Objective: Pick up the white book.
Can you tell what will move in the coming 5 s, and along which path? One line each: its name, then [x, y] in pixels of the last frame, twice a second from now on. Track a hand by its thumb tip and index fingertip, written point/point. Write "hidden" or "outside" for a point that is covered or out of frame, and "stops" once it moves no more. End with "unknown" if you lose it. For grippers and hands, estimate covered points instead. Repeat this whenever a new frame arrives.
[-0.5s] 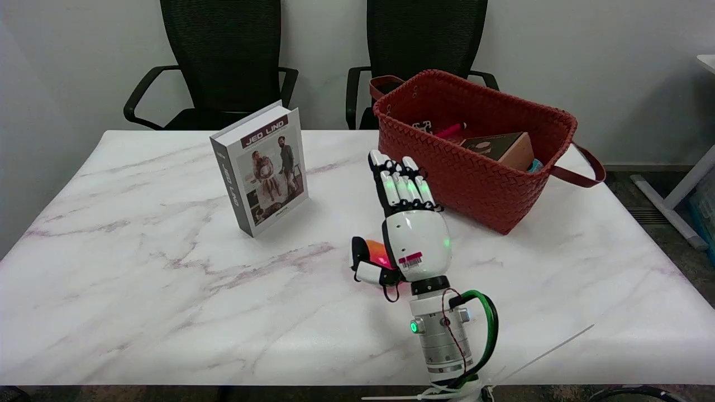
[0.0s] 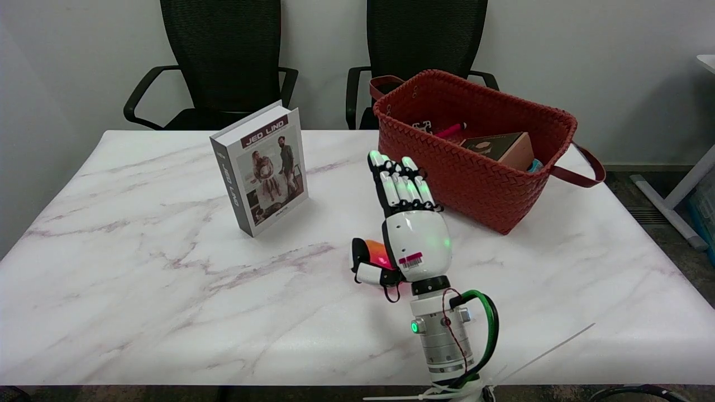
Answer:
five-fingered robot hand: [357, 240]/[374, 153] [357, 238]/[372, 150] [357, 235]/[369, 147] [366, 217]/[369, 128] [372, 193]/[366, 105] [362, 166]/[345, 76] [353, 138]/[324, 47] [333, 123]/[290, 31] [307, 119]/[252, 28] [288, 131]/[226, 36] [278, 142]/[207, 53]

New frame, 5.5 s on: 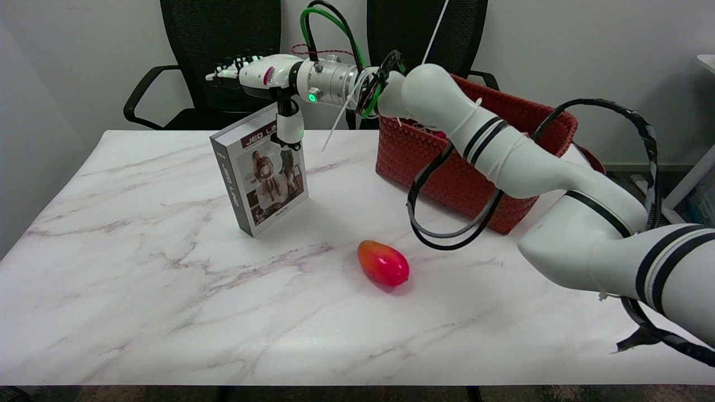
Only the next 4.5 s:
five-fingered robot hand: [274, 138]/[207, 77] [277, 143]/[205, 90] [280, 149]/[203, 101] [284, 163]/[201, 104] [286, 169]/[204, 107] [286, 170]/[205, 109] [286, 172]/[214, 116] [285, 172]/[223, 123] [283, 170]/[224, 123] [282, 161]/[223, 115]

